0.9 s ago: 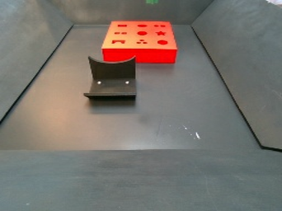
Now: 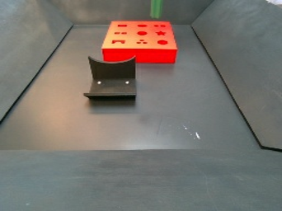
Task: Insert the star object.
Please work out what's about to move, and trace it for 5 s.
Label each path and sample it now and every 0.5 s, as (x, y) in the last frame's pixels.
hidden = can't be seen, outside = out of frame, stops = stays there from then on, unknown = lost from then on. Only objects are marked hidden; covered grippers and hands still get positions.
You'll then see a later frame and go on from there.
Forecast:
green star peg: (156, 8) (161, 11) (164, 15) (162, 15) (161, 16) (159, 15) (159, 15) (159, 15) (160, 16) stops

